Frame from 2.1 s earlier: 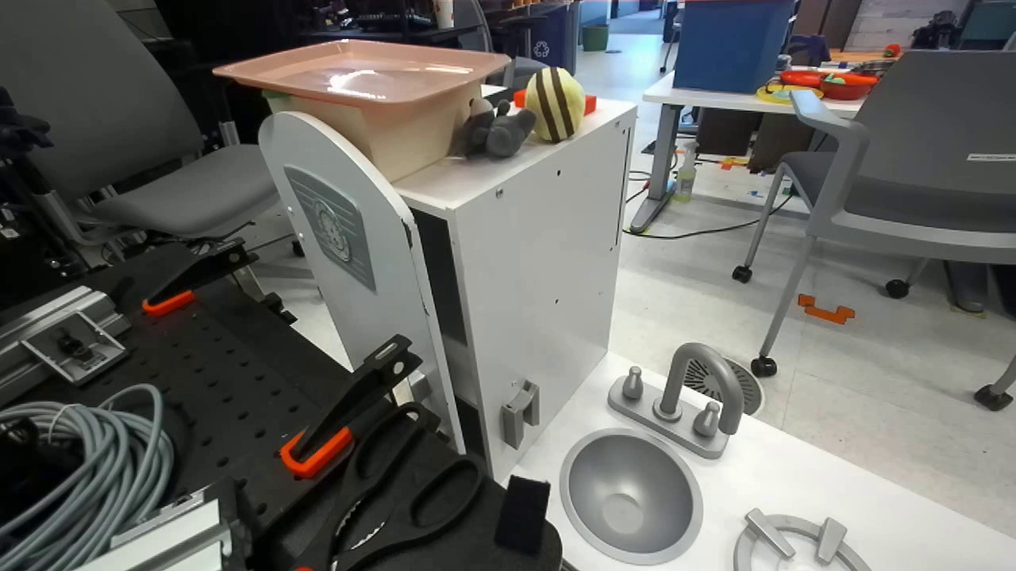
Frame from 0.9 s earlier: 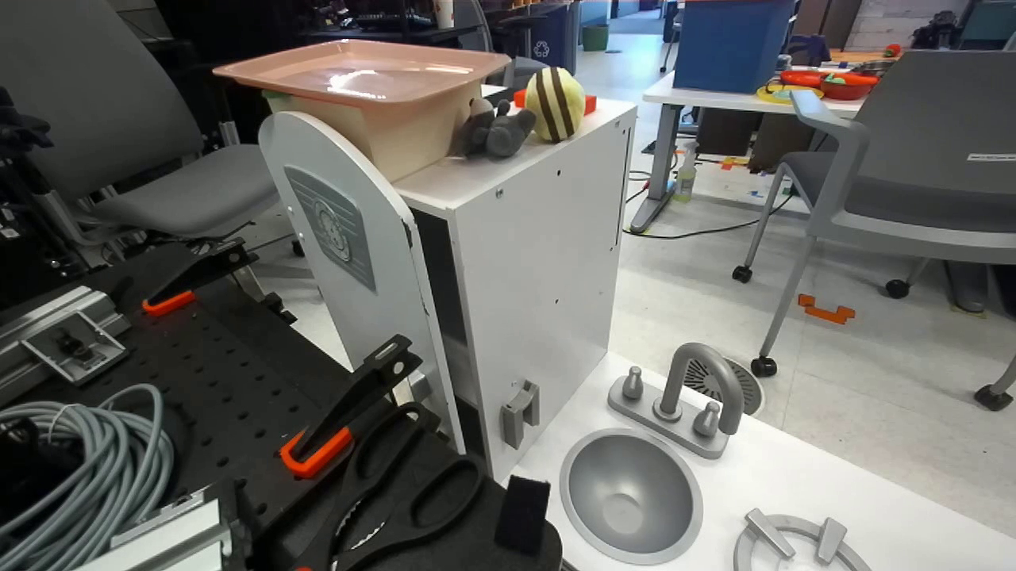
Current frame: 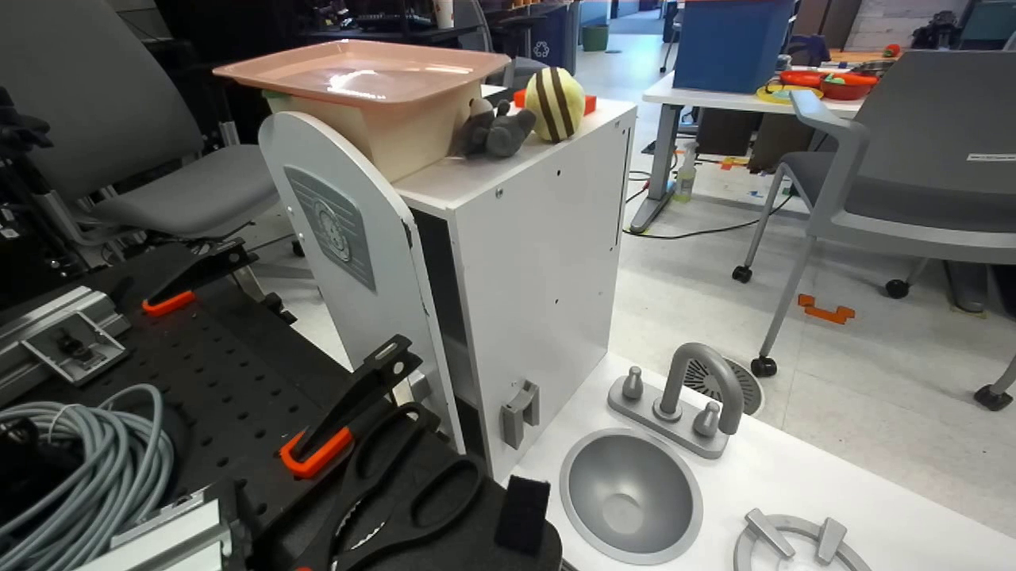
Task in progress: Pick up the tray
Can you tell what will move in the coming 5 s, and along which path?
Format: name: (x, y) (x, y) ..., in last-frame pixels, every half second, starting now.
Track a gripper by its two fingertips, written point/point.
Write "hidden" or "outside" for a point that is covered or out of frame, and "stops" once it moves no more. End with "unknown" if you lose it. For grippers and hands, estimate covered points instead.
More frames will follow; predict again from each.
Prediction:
black robot gripper: outside outside outside outside outside (472, 49)/(459, 3) (455, 53)/(442, 4) (454, 65)/(440, 8) (456, 65)/(441, 8) outside outside

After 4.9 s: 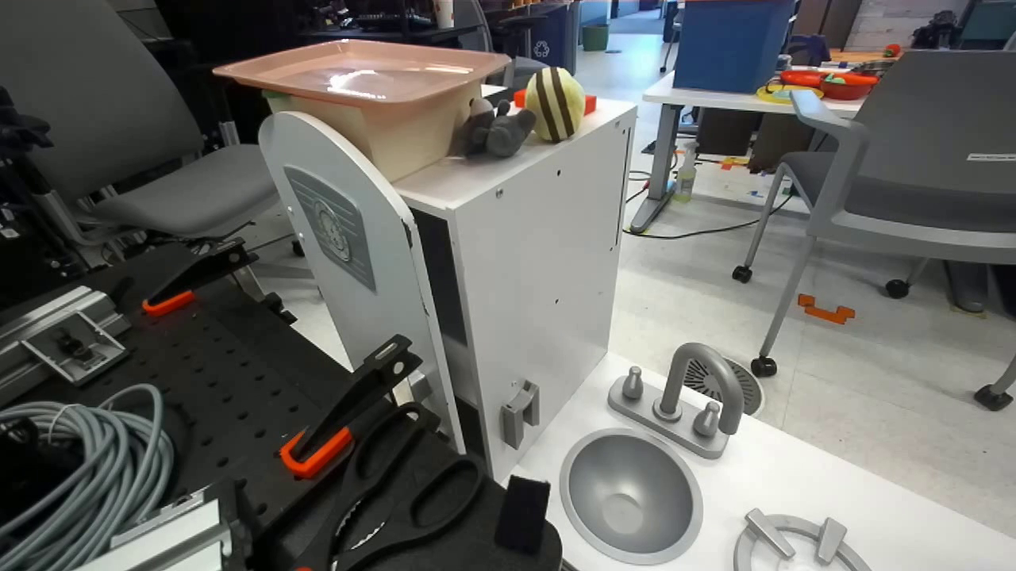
black robot gripper: outside outside outside outside outside (521, 38)/(484, 0) (519, 47)/(481, 0) (512, 76)/(473, 10) (504, 116)/(463, 27) (496, 131)/(456, 38) (489, 138)/(450, 45)

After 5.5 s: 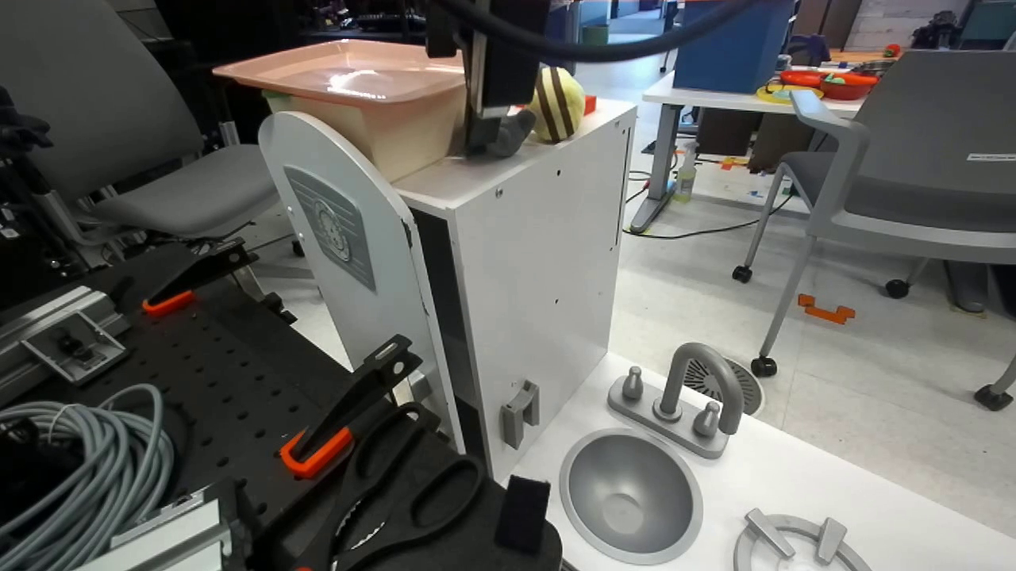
pink plastic tray: (365, 73) (365, 73) (365, 73) (365, 73) (365, 73) (365, 73) (365, 73) (365, 73) (361, 73) (393, 63) (413, 57)
black robot gripper: (481, 144)/(443, 54) (478, 143)/(444, 46) (476, 142)/(445, 39) (479, 144)/(448, 33) (481, 146)/(449, 31) (477, 146)/(448, 32) (474, 143)/(445, 32) (472, 134)/(444, 35) (466, 116)/(445, 53) (465, 84)/(458, 56) (468, 70)/(466, 51)

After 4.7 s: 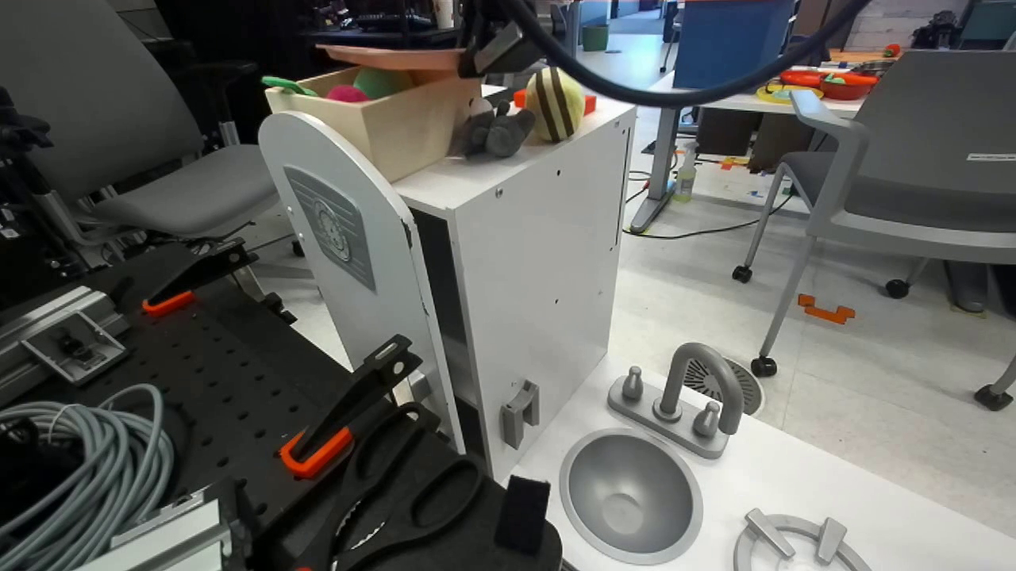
pink plastic tray: (413, 57) (413, 57) (431, 25) (435, 5) (440, 4) (456, 12) (432, 15) (372, 13) (354, 13) stops
black robot gripper: (467, 71)/(465, 52) (468, 70)/(467, 51) (479, 26)/(477, 15) outside outside outside outside outside outside outside outside

